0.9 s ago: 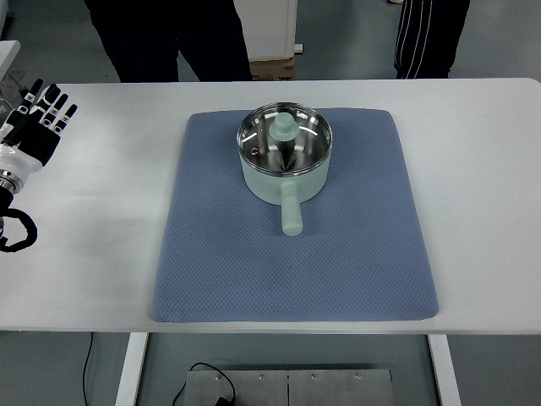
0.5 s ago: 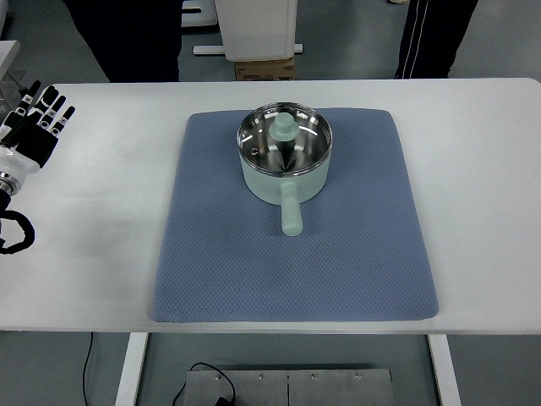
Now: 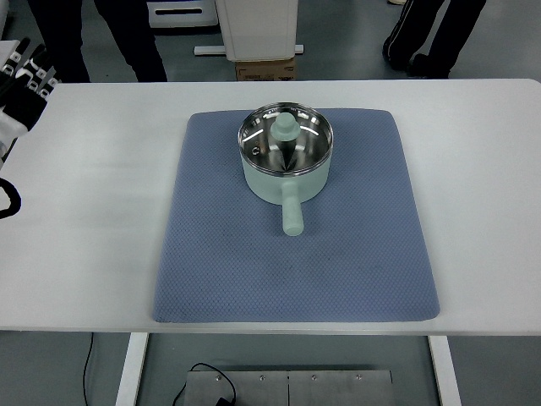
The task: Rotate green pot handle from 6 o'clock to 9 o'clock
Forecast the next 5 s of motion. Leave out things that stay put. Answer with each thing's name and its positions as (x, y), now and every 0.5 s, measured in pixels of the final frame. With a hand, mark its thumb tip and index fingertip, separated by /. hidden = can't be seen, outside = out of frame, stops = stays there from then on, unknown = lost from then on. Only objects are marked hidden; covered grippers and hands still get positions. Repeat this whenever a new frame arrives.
green pot with glass lid: (285, 159) (285, 159) (285, 159) (285, 159) (285, 159) (284, 159) (281, 158) (277, 156) (276, 156) stops
black and white robot hand: (27, 39)/(42, 47) (192, 5)/(198, 10) (312, 154)/(327, 129) (326, 207)/(341, 174) (310, 233)/(322, 198) (290, 249)/(301, 212) (264, 248)/(275, 211) (238, 246)/(249, 210) (205, 244)/(214, 207) (182, 225)/(186, 192) (166, 214)/(167, 182)

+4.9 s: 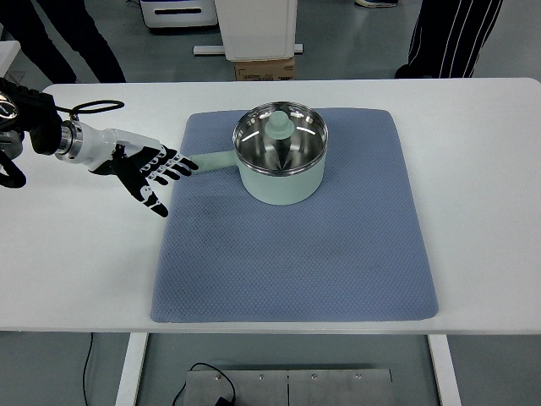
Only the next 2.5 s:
green pot with glass lid: (273, 154) (276, 154) (291, 156) (297, 157) stops
black and white robot hand: (166, 215)/(167, 184) (165, 208)/(167, 176) (183, 207)/(189, 172) (206, 154)/(216, 130) (197, 61)/(211, 48) (102, 13)/(117, 17)

